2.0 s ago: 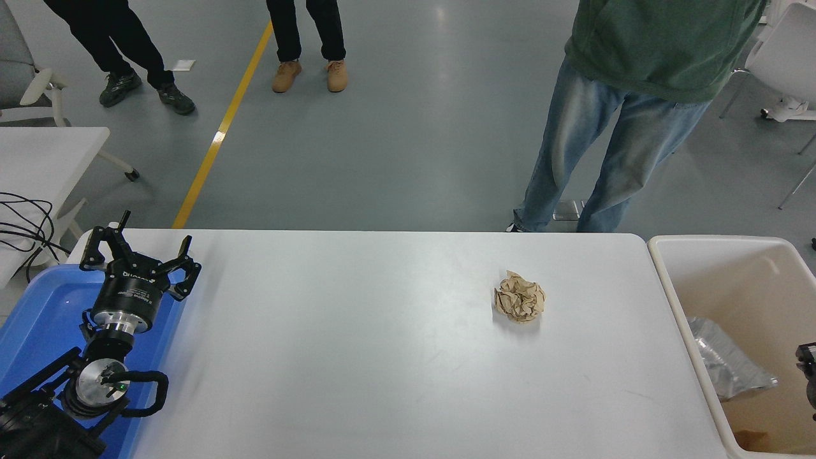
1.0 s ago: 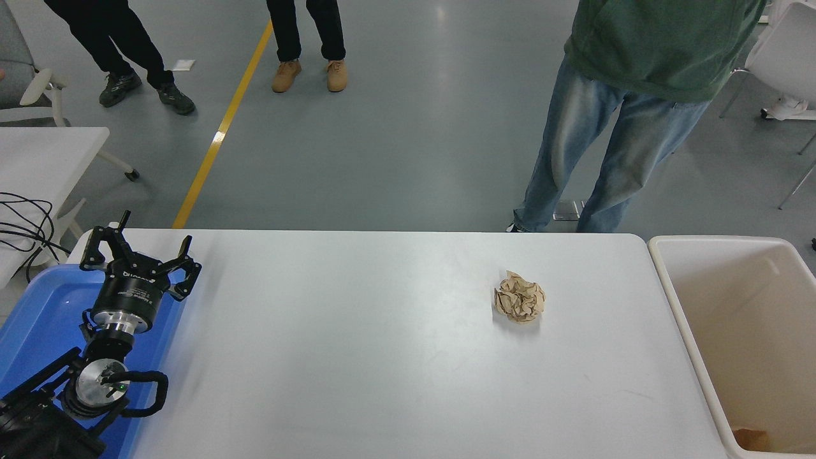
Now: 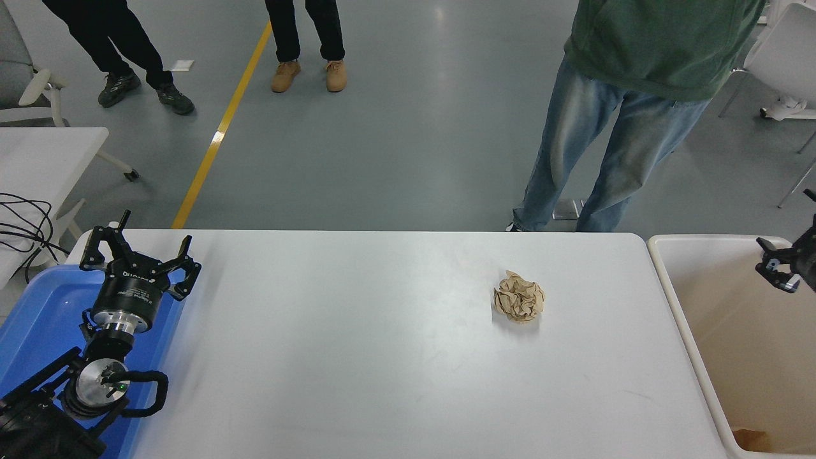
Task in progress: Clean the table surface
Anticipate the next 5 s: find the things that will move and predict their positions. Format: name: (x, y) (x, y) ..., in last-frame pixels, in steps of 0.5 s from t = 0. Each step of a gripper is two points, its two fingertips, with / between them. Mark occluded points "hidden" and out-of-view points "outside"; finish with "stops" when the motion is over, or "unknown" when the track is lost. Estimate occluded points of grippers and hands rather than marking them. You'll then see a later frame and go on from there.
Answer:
robot's right gripper: (801, 189)/(756, 232) (716, 202)/(675, 240) (702, 203)/(661, 240) (679, 191)/(650, 234) (605, 178)/(609, 220) (556, 197)/(581, 222) (516, 220)/(548, 230) (486, 259)/(521, 255) (482, 269)/(518, 257) (480, 279)/(516, 264) (483, 285)/(519, 269)

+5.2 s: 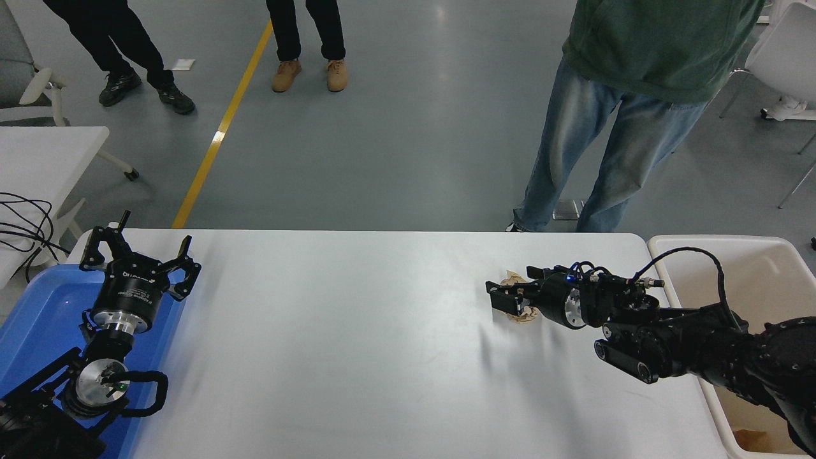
crumpled brown paper ball: (519, 298) (519, 298) (516, 296) (514, 297) (513, 298) (513, 300) (516, 296) (520, 275) (534, 243) (577, 210) (643, 170)
robot's right gripper: (484, 290)/(521, 274) (484, 294)/(522, 278) (486, 303)/(523, 286) (489, 304)/(525, 287) (481, 307)/(518, 290) (487, 308)/(514, 295) (507, 304)/(507, 304) (510, 282)/(510, 282) (517, 242)/(517, 242) (564, 207)/(564, 207) (645, 152)/(645, 152)

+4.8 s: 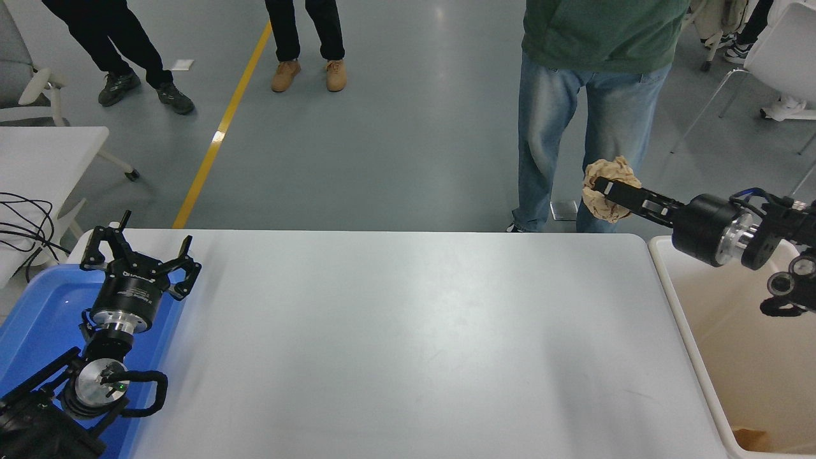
crumpled brown paper ball: (611, 189) (688, 146) (795, 157) (808, 244) (810, 320) (787, 345) (770, 320) (767, 310) (761, 329) hidden hidden
robot's right gripper: (608, 175)/(608, 175) (700, 126)/(700, 126) (796, 150)/(796, 150) (815, 241)/(815, 241) outside (789, 335)/(789, 335) (757, 302)/(757, 302) (765, 298)/(765, 298) (780, 289)/(805, 333) (798, 289)/outside outside

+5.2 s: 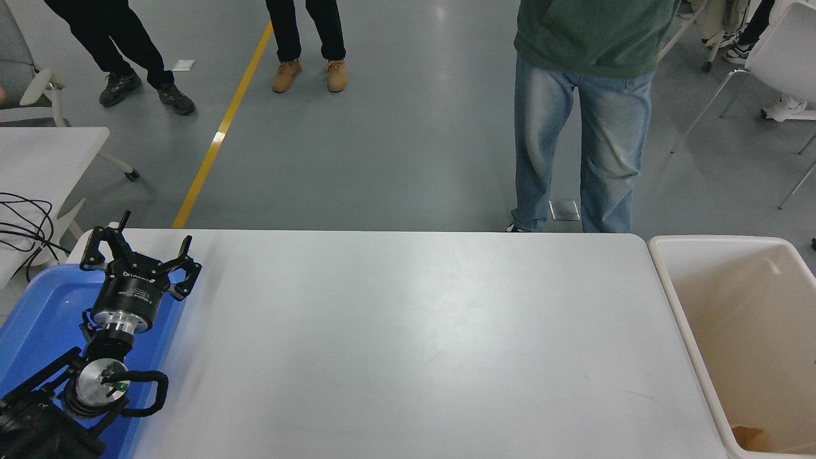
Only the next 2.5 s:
robot's right gripper: outside (794, 246)/(761, 288) (738, 206)/(689, 240) (698, 201)/(644, 228) (666, 189)/(619, 219) (648, 192)/(608, 226)

